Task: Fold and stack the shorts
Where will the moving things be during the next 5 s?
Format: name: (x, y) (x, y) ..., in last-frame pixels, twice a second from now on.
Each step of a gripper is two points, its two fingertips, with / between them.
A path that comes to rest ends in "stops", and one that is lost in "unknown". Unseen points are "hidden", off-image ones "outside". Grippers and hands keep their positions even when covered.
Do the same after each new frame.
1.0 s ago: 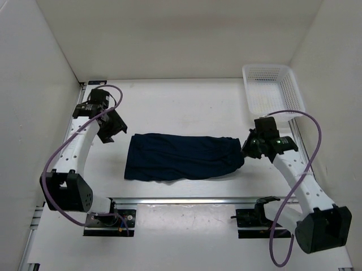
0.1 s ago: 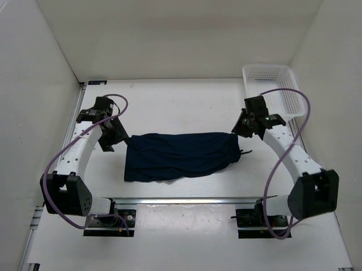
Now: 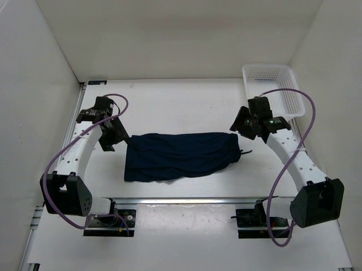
navy blue shorts: (179, 156) (179, 156) (184, 155) (186, 154) (178, 154) (170, 156) (164, 159) (164, 157) (165, 156) (160, 155) (155, 158)
robot's left gripper: (114, 149)/(127, 143) (115, 152)/(127, 145) (116, 154)/(128, 147) (137, 154)/(137, 154) (141, 161)/(141, 161) (141, 161)/(141, 161) (115, 143)/(115, 143) (142, 137)/(157, 133) (171, 139)/(172, 139) (155, 131)/(155, 131) (136, 155)/(136, 155)
robot's right gripper: (231, 129)/(241, 134) (225, 152)/(242, 157) (229, 155)/(229, 155) (232, 133)/(234, 134) (200, 136)/(202, 135) (172, 139)/(174, 139) (148, 141)/(161, 139) (204, 152)/(210, 153) (215, 151)/(222, 152) (220, 151)/(226, 152) (205, 154)/(221, 155)

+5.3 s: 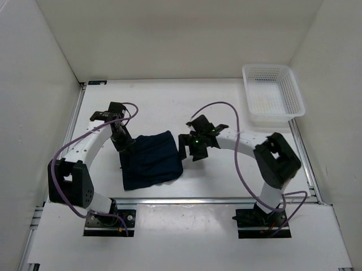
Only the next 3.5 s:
navy blue shorts: (151, 160) (157, 161) (179, 162) (180, 163) (169, 162) stops
robot's left gripper: (133, 153)/(133, 153) (133, 153)/(133, 153) (173, 152)/(173, 152) (166, 148)/(166, 148) (147, 158)/(151, 156) (148, 132)/(148, 132) (156, 150)/(156, 150) (144, 118)/(162, 114)
robot's right gripper: (178, 160)/(192, 160) (172, 160)/(172, 160) (206, 164)/(208, 164) (214, 157)/(228, 160) (215, 156)/(229, 158) (212, 154)/(212, 154) (188, 158)/(188, 158) (207, 130)/(227, 132)

